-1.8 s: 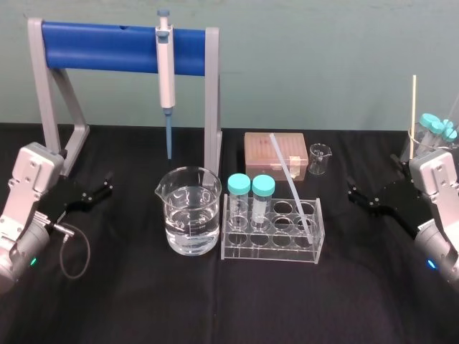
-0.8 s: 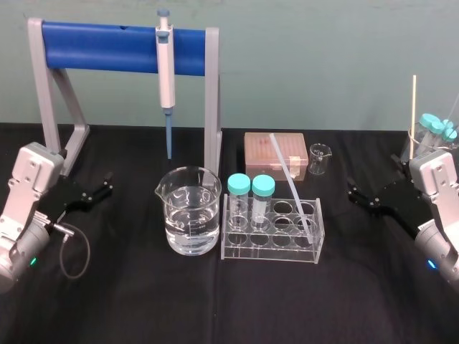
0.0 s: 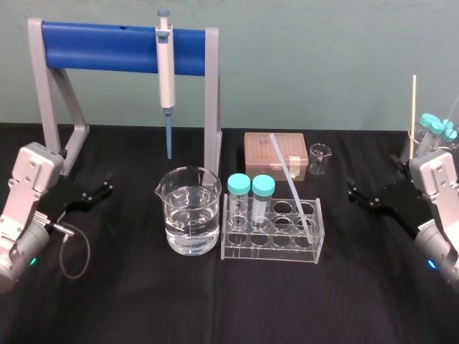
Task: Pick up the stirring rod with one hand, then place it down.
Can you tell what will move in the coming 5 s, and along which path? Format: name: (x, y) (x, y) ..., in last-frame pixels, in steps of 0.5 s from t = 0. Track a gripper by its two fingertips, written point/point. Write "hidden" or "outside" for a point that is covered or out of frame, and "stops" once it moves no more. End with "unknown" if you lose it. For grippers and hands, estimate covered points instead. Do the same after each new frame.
translucent white stirring rod: (292, 188) (292, 188) (292, 188) (292, 188) (292, 188) (292, 188) (292, 188) (292, 188) (293, 181) (295, 174) (296, 166)
robot's right gripper: (347, 178)/(387, 158) (347, 178)/(387, 158) (342, 168)/(381, 154) (300, 146)/(333, 132) (264, 154)/(295, 136) (258, 155)/(289, 139) (258, 157)/(289, 141) (262, 154)/(285, 142) (271, 150)/(279, 146) (276, 146)/(279, 144) (280, 128)/(283, 127)

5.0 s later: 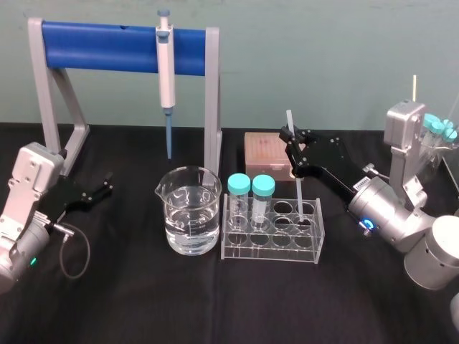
translucent white stirring rod: (296, 166) (321, 129) (346, 105) (355, 110) (354, 116) (353, 118) (349, 117) (341, 117) (341, 119) (330, 133) (319, 144)
robot's right gripper: (280, 128)/(283, 127) (300, 98)/(304, 96) (345, 56)/(349, 55) (349, 67)/(353, 66) (346, 74)/(350, 72) (345, 75)/(349, 73) (341, 74)/(345, 73) (332, 74)/(336, 72) (331, 76)/(335, 75) (324, 86)/(327, 85) (307, 105)/(310, 103)

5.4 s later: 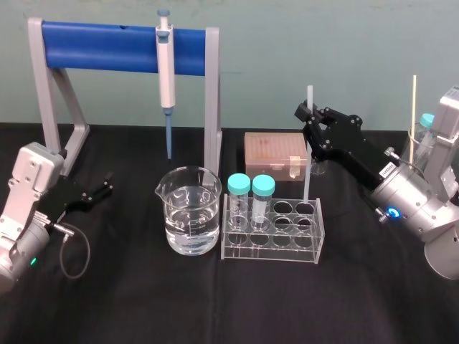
translucent white stirring rod: (308, 145) (306, 155) (303, 165) (302, 173) (303, 177) (304, 181) (302, 182) (295, 185) (291, 189) stops
robot's right gripper: (297, 105)/(300, 103) (293, 114)/(296, 113) (289, 129)/(292, 127) (291, 133)/(294, 132) (294, 137)/(297, 135) (293, 145)/(296, 143) (292, 145)/(297, 142) (283, 147)/(302, 136) (277, 151)/(308, 134) (290, 136)/(323, 121) (334, 141)/(371, 137)

